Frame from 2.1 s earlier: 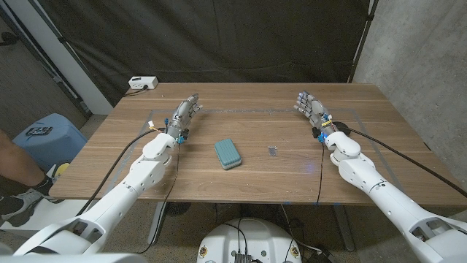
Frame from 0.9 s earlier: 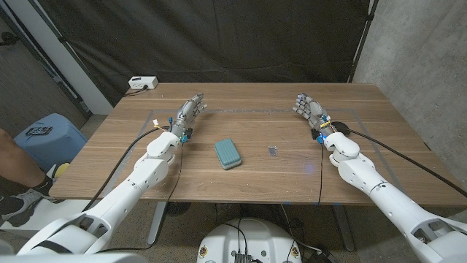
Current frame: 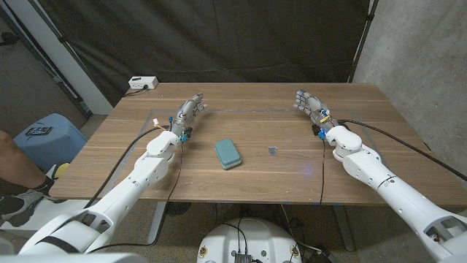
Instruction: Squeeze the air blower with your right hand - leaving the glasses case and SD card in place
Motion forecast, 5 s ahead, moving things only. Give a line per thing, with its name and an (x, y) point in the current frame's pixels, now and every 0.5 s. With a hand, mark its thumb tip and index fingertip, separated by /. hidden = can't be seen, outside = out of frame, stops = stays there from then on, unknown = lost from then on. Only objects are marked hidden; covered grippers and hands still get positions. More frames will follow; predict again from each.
right robot hand: (301, 91)/(297, 92) (301, 90)/(299, 91) (303, 90)/(302, 92) (306, 91)/(308, 91) (309, 94)/(314, 91) (314, 97)/(321, 94) (321, 102)/(329, 96) (326, 106)/(334, 99) (331, 111)/(340, 104) (336, 117)/(346, 108) (338, 121)/(349, 111)

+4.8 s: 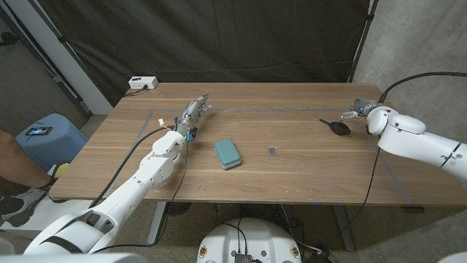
right robot hand: (339, 120)/(349, 110) (336, 122)/(348, 113) (331, 123)/(346, 115) (329, 125)/(344, 117) (328, 126)/(344, 119) (329, 128)/(344, 120) (331, 130)/(344, 122) stops

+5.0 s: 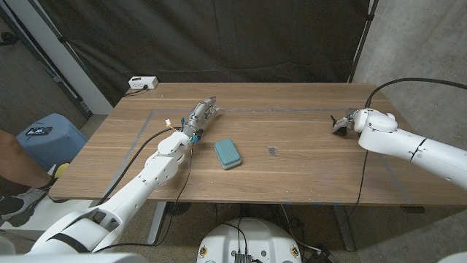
black rubber air blower: (339, 128) (339, 128) (339, 128) (339, 127) (339, 126) (339, 125) (337, 122) (334, 120) (331, 116) (328, 112) (324, 108)
right robot hand: (333, 131)/(344, 123) (332, 131)/(344, 123) (331, 131)/(344, 123) (332, 130)/(344, 122) (333, 129)/(344, 121) (332, 127)/(344, 120) (330, 124)/(342, 118) (328, 121)/(340, 115) (325, 118)/(336, 112) (321, 114)/(333, 109) (318, 110)/(329, 105)

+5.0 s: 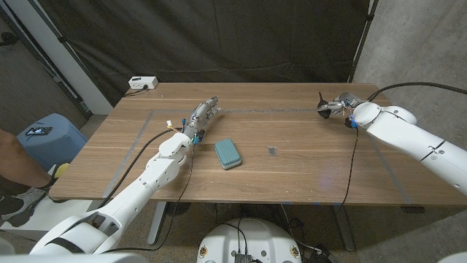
black rubber air blower: (324, 108) (320, 106) (316, 105) (313, 104) (310, 103) (307, 101) (304, 100) (300, 99) (297, 99) stops
right robot hand: (318, 110)/(328, 105) (314, 107)/(324, 104) (311, 105)/(321, 102) (308, 102)/(316, 102) (305, 100)/(313, 100) (304, 99)/(310, 99) (302, 98)/(307, 98) (299, 97)/(302, 98) (296, 96)/(298, 98) (295, 95)/(296, 97) (293, 95)/(294, 97)

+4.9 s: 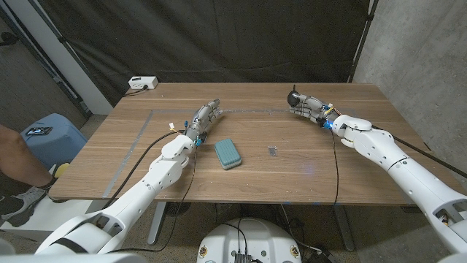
left robot hand: (215, 102)/(219, 100) (215, 102)/(219, 100) (214, 102)/(219, 100) (214, 102)/(218, 99) (214, 102)/(218, 99) (212, 102)/(216, 99) (210, 102)/(214, 100) (207, 103)/(212, 100) stops
right robot hand: (293, 95)/(295, 97) (292, 95)/(294, 97) (292, 96)/(293, 98) (292, 97)/(293, 98) (292, 99)/(293, 99) (291, 100)/(293, 100) (289, 101)/(292, 101) stops

